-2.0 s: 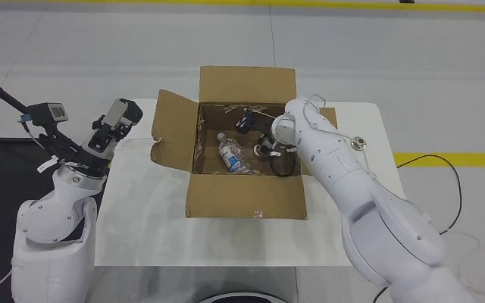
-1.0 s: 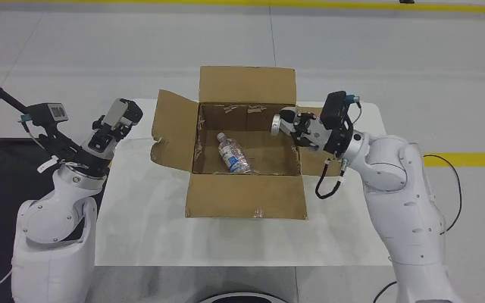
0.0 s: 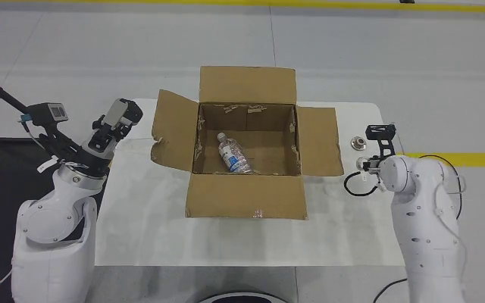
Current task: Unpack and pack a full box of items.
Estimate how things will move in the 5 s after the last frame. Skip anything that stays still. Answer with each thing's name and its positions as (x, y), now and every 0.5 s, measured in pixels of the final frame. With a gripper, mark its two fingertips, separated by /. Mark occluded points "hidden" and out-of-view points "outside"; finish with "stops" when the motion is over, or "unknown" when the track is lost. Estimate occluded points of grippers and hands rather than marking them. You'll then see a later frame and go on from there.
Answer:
robot's right gripper: (369, 163)/(370, 163) (371, 164)/(372, 164) (370, 162)/(372, 163) (363, 154)/(385, 157) (328, 122)/(381, 117) (300, 111)/(362, 97) (272, 131)/(323, 103) (232, 148)/(266, 119) (218, 167)/(248, 141) (219, 172)/(248, 149) (225, 158)/(238, 148)

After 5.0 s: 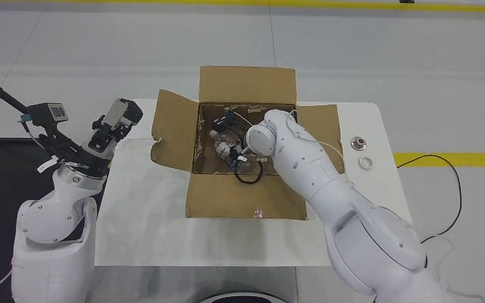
clear plastic water bottle: (230, 151) (229, 133) (244, 136) (250, 130) (286, 120) (377, 132) (360, 155) (345, 174) stops
robot's right gripper: (225, 158)/(238, 148) (225, 141)/(237, 130) (239, 145)/(251, 131) (242, 144)/(255, 128) (274, 122)/(290, 109) (372, 144)/(391, 143) (344, 173)/(359, 173) (338, 174)/(354, 175) (338, 168)/(373, 170) (347, 137)/(373, 143) (315, 148)/(339, 148)

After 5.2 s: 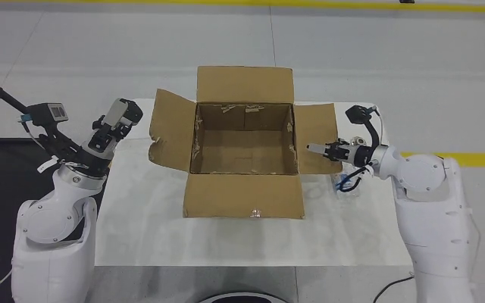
clear plastic water bottle: (346, 176) (346, 176) (344, 175) (343, 175) (343, 175) (344, 164) (360, 111) (309, 127) (259, 142) (226, 151) (224, 152)
brown cardboard box: (244, 141) (233, 141) stops
robot's left gripper: (132, 104)/(120, 103) (132, 104)/(120, 103) (132, 104)/(120, 103) (132, 104)/(120, 103) (132, 104)/(120, 103) (132, 104)/(120, 103) (132, 104)/(120, 103) (112, 105)/(96, 102) stops
robot's right gripper: (307, 147)/(331, 145) (299, 146)/(326, 141) (333, 169)/(373, 163) (328, 182)/(366, 177) (330, 182)/(359, 178) (339, 169)/(353, 168) (351, 119)/(366, 117) (272, 105)/(287, 95) (232, 150)/(243, 138) (226, 161)/(234, 149) (219, 161)/(238, 137)

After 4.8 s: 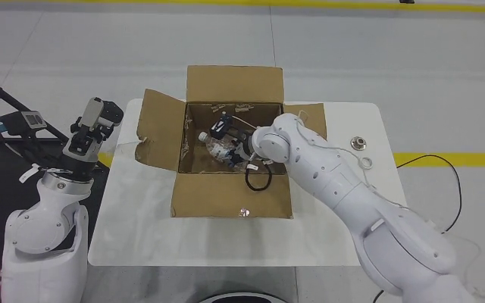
silver metal ring: (365, 163) hidden hidden (365, 163) (365, 163) (365, 163) (367, 159) (369, 152) (369, 128) (368, 122) (368, 122)
robot's right gripper: (223, 161)/(235, 146) (219, 154)/(242, 124) (274, 149)/(310, 115) (361, 159)/(408, 153) (365, 158)/(395, 158) (365, 158)/(385, 158) (362, 164)/(379, 164) (372, 154)/(372, 154) (374, 121)/(375, 121) stops

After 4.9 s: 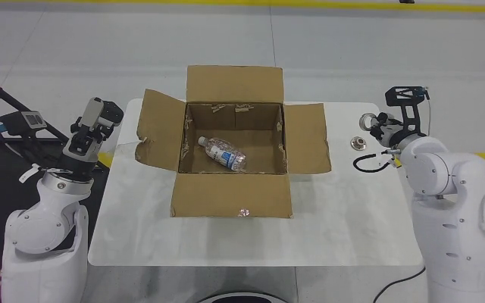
silver metal ring: (368, 122) (368, 122) (367, 123) (365, 133) (331, 133) (290, 131) (257, 129) hidden hidden (255, 142) (255, 142)
robot's left gripper: (111, 105)/(95, 102) (111, 105)/(95, 102) (111, 105)/(95, 102) (111, 105)/(95, 102) (111, 105)/(95, 102) (108, 106)/(91, 102) (71, 118)/(49, 110) stops
robot's right gripper: (373, 119)/(374, 119) (373, 119)/(374, 119) (373, 119)/(374, 119) (370, 128)/(371, 128) (372, 128)/(372, 128) (310, 101)/(311, 101) (256, 128)/(257, 128) (255, 138)/(256, 137) (239, 138)/(257, 126) (252, 136)/(289, 113) (337, 105)/(391, 100)

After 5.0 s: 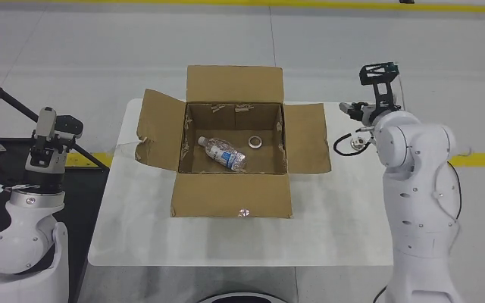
robot's right gripper: (337, 105)/(391, 100) (347, 115)/(395, 115) (355, 120)/(403, 121) (355, 138)/(400, 134) (357, 142)/(378, 142) (352, 141)/(373, 143) (351, 138)/(370, 141) (350, 139)/(369, 143) (351, 135)/(369, 140) (351, 138)/(368, 143) (356, 141)/(361, 142)

